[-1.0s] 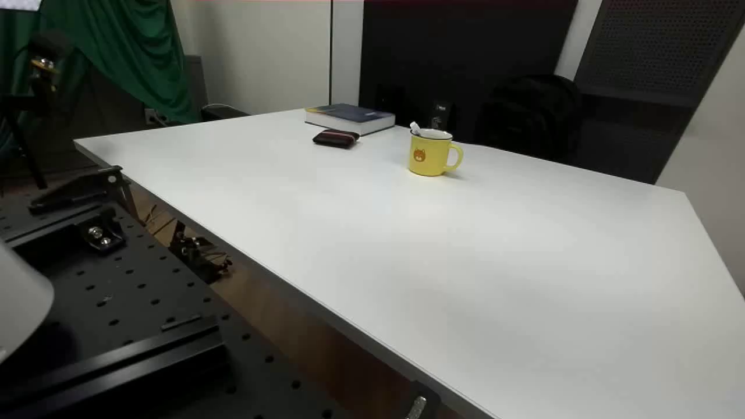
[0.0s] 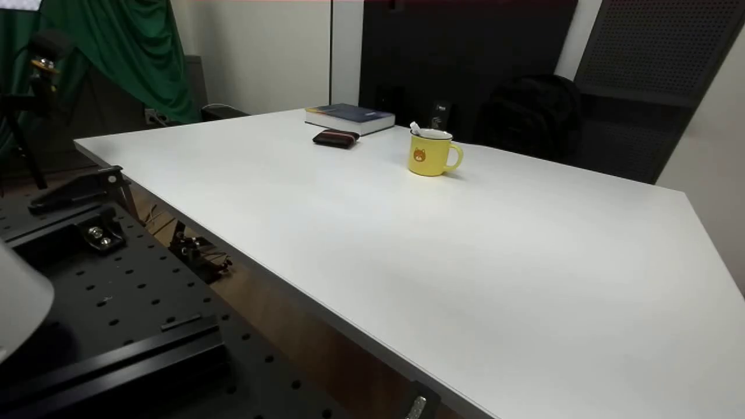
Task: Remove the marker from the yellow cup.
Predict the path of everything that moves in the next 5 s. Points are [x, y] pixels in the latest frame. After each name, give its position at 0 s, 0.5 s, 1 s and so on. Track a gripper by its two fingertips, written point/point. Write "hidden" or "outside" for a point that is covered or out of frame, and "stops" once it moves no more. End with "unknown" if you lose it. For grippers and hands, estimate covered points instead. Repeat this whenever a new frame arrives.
black two-finger gripper: outside [351, 80]/[427, 80] [343, 136]/[398, 140] [361, 136]/[411, 136] [378, 136]/[424, 132] [395, 136]/[436, 128] [393, 140]/[434, 129] [393, 136]/[436, 126] [397, 134]/[440, 122] [405, 137]/[437, 129] [416, 135]/[424, 132]

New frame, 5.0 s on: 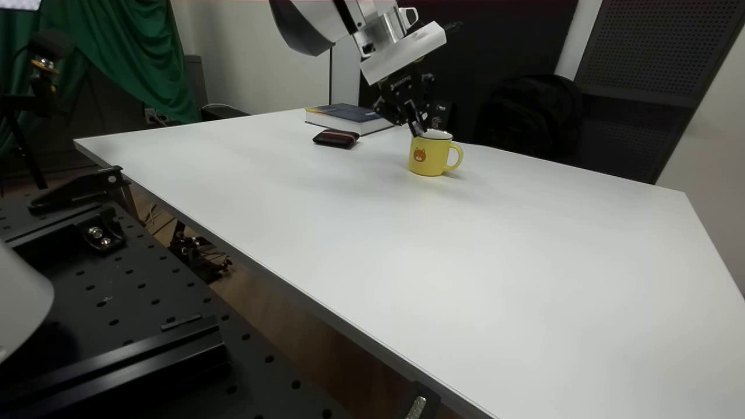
white marker with blue cap: [426, 147] [425, 146] [425, 145] [425, 145] [425, 144] [426, 135] [421, 112] [364, 116] [306, 119] [275, 130] [274, 149]
black two-finger gripper: [416, 135]/[424, 132] [414, 134]/[421, 131] [405, 133]/[423, 128] [401, 133]/[420, 128] [408, 131]/[417, 126] [411, 120]/[417, 116] [406, 93]/[412, 90] [355, 94]/[363, 93] [304, 95]/[313, 96] [277, 100]/[291, 104] [276, 110]/[301, 118]

